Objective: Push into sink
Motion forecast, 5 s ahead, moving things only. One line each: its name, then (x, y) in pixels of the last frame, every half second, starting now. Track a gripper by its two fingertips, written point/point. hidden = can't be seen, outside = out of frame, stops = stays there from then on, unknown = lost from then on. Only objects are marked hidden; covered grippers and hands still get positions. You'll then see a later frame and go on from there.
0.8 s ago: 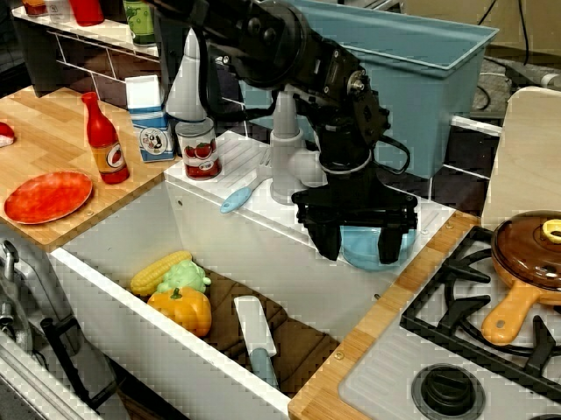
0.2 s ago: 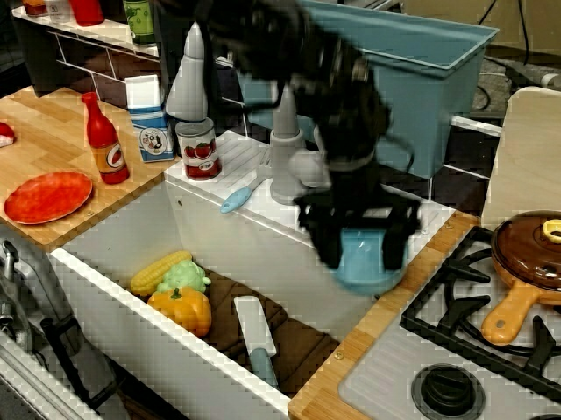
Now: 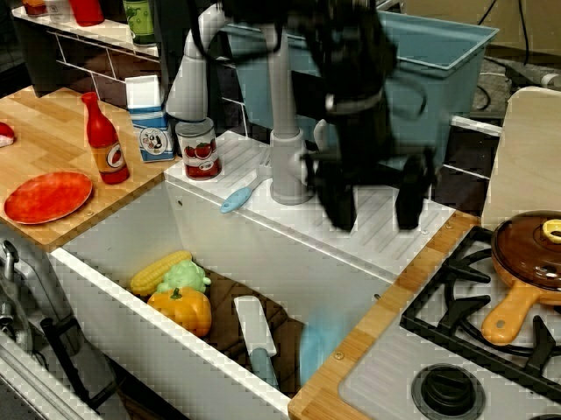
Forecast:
light blue bowl: (324, 354) (324, 364) stops
black robot gripper: (345, 228)/(408, 228) (336, 176)/(404, 170) (331, 167)/(401, 160) (319, 151)/(388, 152) (307, 134)/(375, 145) (302, 128)/(370, 142) (302, 128)/(369, 142) (279, 118)/(336, 130) (260, 169)/(311, 183) (276, 211)/(325, 228) (280, 217)/(328, 236)

